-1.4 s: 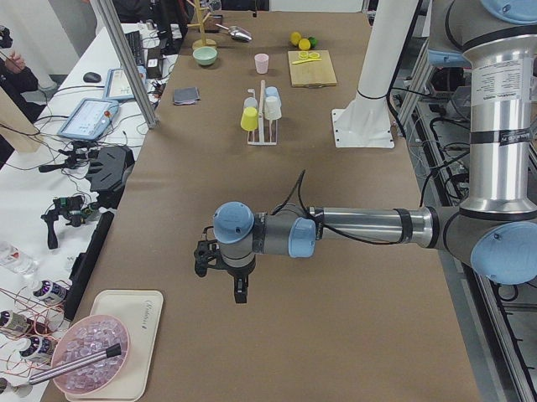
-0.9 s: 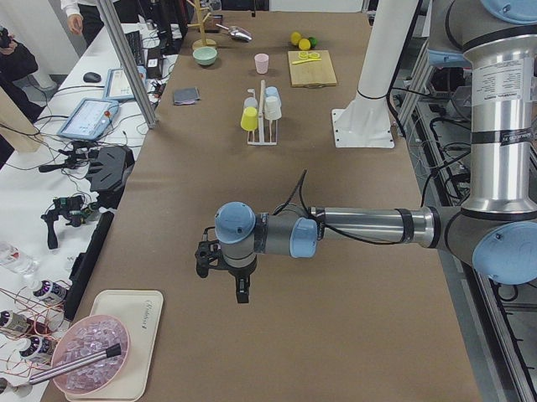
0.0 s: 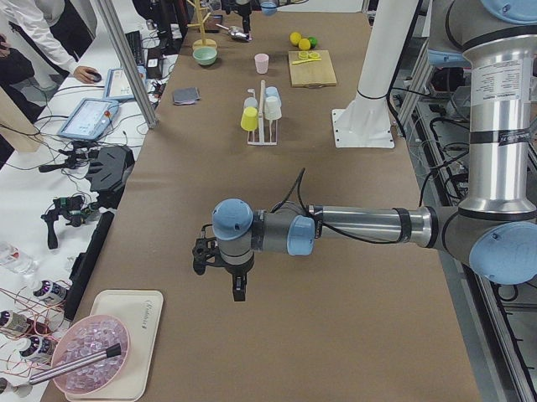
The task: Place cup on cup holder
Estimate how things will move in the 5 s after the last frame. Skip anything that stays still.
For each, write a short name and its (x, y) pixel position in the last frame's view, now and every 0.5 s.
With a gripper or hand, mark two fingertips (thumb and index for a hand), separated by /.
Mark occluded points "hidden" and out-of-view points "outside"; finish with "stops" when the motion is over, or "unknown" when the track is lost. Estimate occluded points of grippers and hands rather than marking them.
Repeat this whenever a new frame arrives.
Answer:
robot's left gripper: (239, 293)/(241, 264) (229, 279)/(233, 250) (210, 263)/(214, 234) (178, 243)/(180, 216) (182, 234)/(182, 212) (207, 232)/(205, 212) (228, 228)/(228, 210) (240, 231)/(240, 212) (249, 229)/(248, 210) (259, 232)/(258, 212) (269, 235)/(268, 216)
robot's right gripper: (246, 41)/(247, 33) (241, 50)/(242, 41) (240, 60)/(241, 50) (247, 67)/(247, 59) (251, 68)/(250, 60) (254, 68)/(253, 59) (256, 69)/(256, 60) (258, 70)/(258, 62) (260, 72)/(260, 64) stops

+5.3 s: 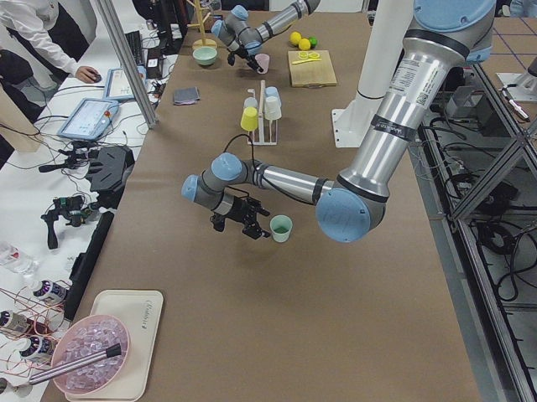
green cup: (281, 229) (283, 227) (285, 225) (274, 220) (257, 214) (238, 209) (215, 206) (185, 197) hidden hidden hidden
pink cup: (262, 64) (256, 60) (250, 56) (245, 53) (240, 49) (235, 44) (229, 36) (224, 32) (226, 39) (230, 47) (234, 56)
hand on the right: (94, 75)/(99, 80) (93, 75)/(98, 80) (93, 75)/(98, 80) (92, 75)/(97, 80) (92, 75)/(97, 80) (92, 75)/(97, 80) (92, 75)/(97, 80) (92, 75)/(97, 80) (92, 75)/(97, 80) (89, 70)/(93, 76) (80, 55)/(81, 63)
robot's left gripper: (272, 238)/(272, 218) (278, 241)/(278, 221) (285, 238)/(285, 224) (283, 232)/(283, 218) (263, 226)/(261, 211) (230, 224)/(228, 209) (207, 221)/(205, 206) (183, 206)/(182, 190) (171, 185)/(175, 167) (174, 154)/(184, 139) (189, 132)/(202, 120)
robot's right gripper: (262, 72)/(262, 65) (255, 66)/(255, 61) (249, 62)/(249, 60) (244, 61)/(243, 62) (238, 56)/(238, 61) (230, 41)/(229, 50) (228, 32)/(221, 43) (227, 29)/(215, 36) (229, 33)/(216, 36) (237, 45)/(223, 46) (241, 55)/(227, 55)

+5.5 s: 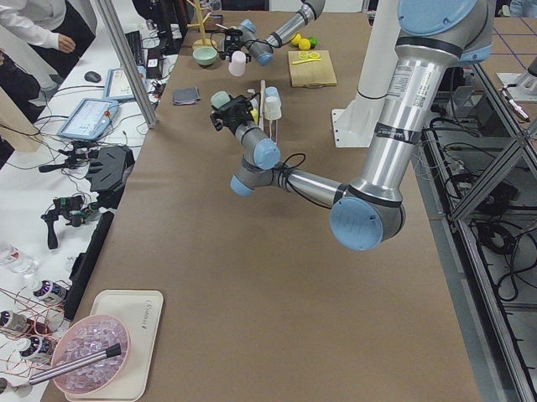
green cup: (222, 102) (249, 98) (260, 96) (268, 95) (270, 95) (270, 96) (271, 97) (271, 105) (272, 113) (272, 118) (272, 119)
pink cup: (237, 64) (245, 72) (250, 78) (254, 83) (254, 87) (253, 92) (252, 96) stops
robot's left gripper: (213, 107)/(228, 98) (241, 101)/(254, 93) (254, 94)/(266, 87) (259, 97)/(271, 90) (262, 99)/(273, 91) (262, 102)/(274, 94) (262, 103)/(273, 95) (261, 104)/(277, 93) (255, 98)/(271, 87) (212, 107)/(227, 96) (160, 151)/(174, 139)
robot's right gripper: (246, 63)/(231, 62) (253, 71)/(239, 71) (261, 78)/(246, 79) (263, 82)/(249, 83) (262, 83)/(248, 84) (260, 81)/(246, 82) (261, 79)/(242, 80) (258, 78)/(240, 78) (253, 70)/(234, 73) (236, 59)/(221, 69) (223, 54)/(220, 69)

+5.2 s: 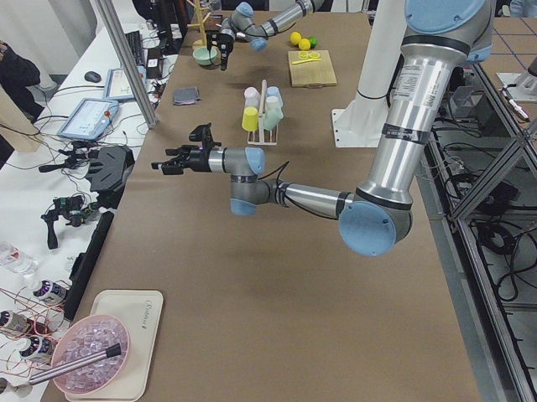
hand on the left: (2, 52)/(5, 46) (1, 51)/(4, 46) (2, 50)/(2, 44) (5, 45)/(2, 36) (6, 43)/(2, 33) (6, 41)/(2, 30) (7, 40)/(2, 29) (7, 40)/(2, 29) (7, 39)/(2, 29) (8, 38)/(7, 29) (11, 35)/(13, 28)
robot's left gripper: (147, 173)/(160, 160) (129, 232)/(144, 214) (152, 265)/(165, 241) (191, 278)/(201, 253) (223, 287)/(231, 260) (242, 303)/(249, 274) (246, 308)/(248, 279) (246, 300)/(247, 271) stops
robot's right gripper: (221, 56)/(223, 71) (226, 70)/(236, 79) (247, 70)/(254, 71) (260, 59)/(261, 56) (278, 53)/(275, 51) (282, 44)/(277, 41) (273, 31)/(268, 26) (265, 20)/(263, 13) (260, 11)/(260, 3) stops

